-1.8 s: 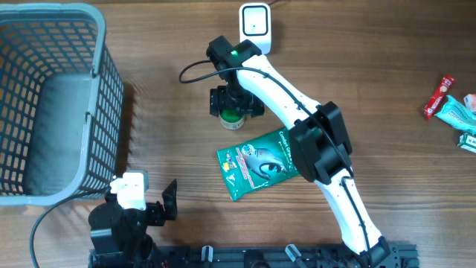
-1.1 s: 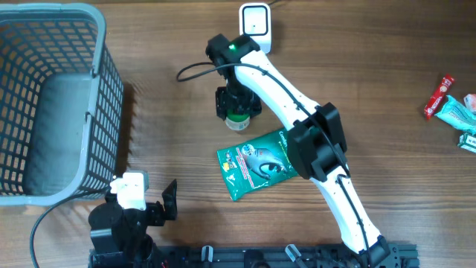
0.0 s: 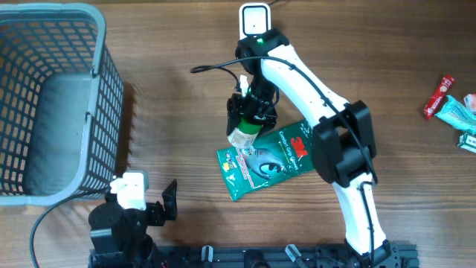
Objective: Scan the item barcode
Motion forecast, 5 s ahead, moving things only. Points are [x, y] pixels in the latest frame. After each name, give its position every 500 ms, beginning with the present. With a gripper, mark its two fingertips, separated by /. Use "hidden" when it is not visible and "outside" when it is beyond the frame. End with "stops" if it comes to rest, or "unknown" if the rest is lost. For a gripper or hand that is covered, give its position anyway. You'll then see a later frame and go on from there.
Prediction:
white bottle with green cap: [245, 132] [274, 63] hidden hidden [302, 19] [405, 67] [428, 73] stops
robot's right gripper: [229, 134]/[252, 137] [245, 60]/[272, 59] outside outside/[268, 1] [285, 27]/[308, 34] [406, 62]/[422, 78] [428, 41]/[451, 68] [321, 41]/[356, 60] [301, 97]/[342, 108] [283, 144]/[303, 173] [271, 155]/[289, 185]

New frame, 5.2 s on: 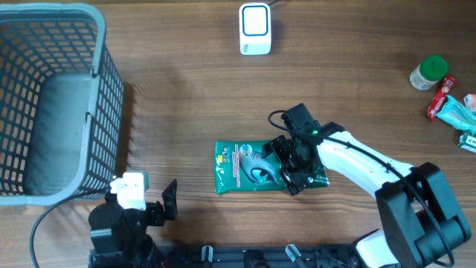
green 3M gloves packet: [271, 166] [273, 164] [275, 162] [264, 182] [250, 171] [264, 180] [270, 193] [273, 200] [259, 165] [242, 132] [237, 135]
robot's right gripper: [264, 159]/[282, 189] [279, 164]/[292, 185] [290, 169]/[291, 170] [277, 195]/[277, 196] [262, 185]/[262, 186] [269, 186]/[269, 187] [281, 206]/[281, 207] [286, 212]/[287, 212] [270, 170]/[271, 171] [259, 136]/[275, 142] [228, 112]/[257, 126]

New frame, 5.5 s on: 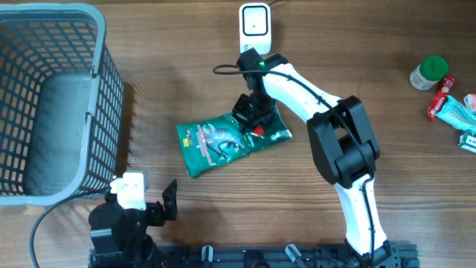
green 3M gloves packet: [233, 139] [283, 154] [283, 155] [247, 138] [204, 118] [227, 128] [228, 131] [232, 134] [264, 138] [259, 138] [263, 138]
robot's right gripper: [244, 134]/[244, 134] [269, 120]/[294, 144] [270, 132]/[281, 149] [219, 115]/[220, 116] [200, 123]/[200, 123] [247, 132]/[247, 132] [238, 130]/[259, 138] [238, 137]/[238, 137] [267, 127]/[300, 136] [270, 131]/[282, 134] [270, 127]/[271, 127]

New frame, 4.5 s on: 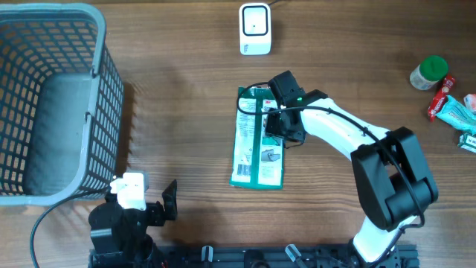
green 3M gloves packet: [259, 138] [263, 138] [268, 56] [255, 43] [242, 30] [231, 25] [300, 53] [360, 87] [402, 125] [393, 145] [412, 140]
robot's right gripper: [270, 131]/[282, 134] [270, 127]/[271, 127] [280, 57]/[280, 57] outside [244, 9]/[245, 9] [222, 38]/[222, 38] [236, 55]/[236, 55] [433, 95]/[434, 96] [401, 96]/[433, 118] [364, 114]/[376, 120] [412, 154]/[412, 154]

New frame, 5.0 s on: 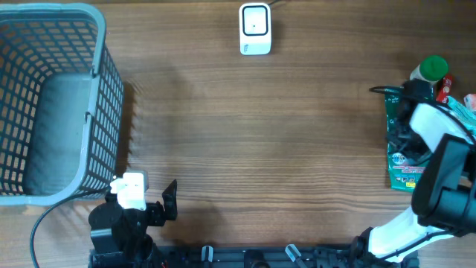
robot's left gripper: [136, 181]/[174, 183] [136, 181]/[174, 183] [136, 181]/[174, 183] [136, 181]/[174, 183] [136, 181]/[174, 183] [136, 181]/[174, 183] [136, 181]/[174, 183] [136, 181]/[174, 183] [136, 181]/[174, 183] [135, 137]/[176, 147] [139, 139]/[179, 148]
robot's right gripper: [412, 154]/[412, 154] [408, 136]/[408, 136] [355, 84]/[385, 98] [357, 73]/[392, 81] [364, 114]/[413, 101] [359, 128]/[397, 128] [346, 135]/[384, 136] stops

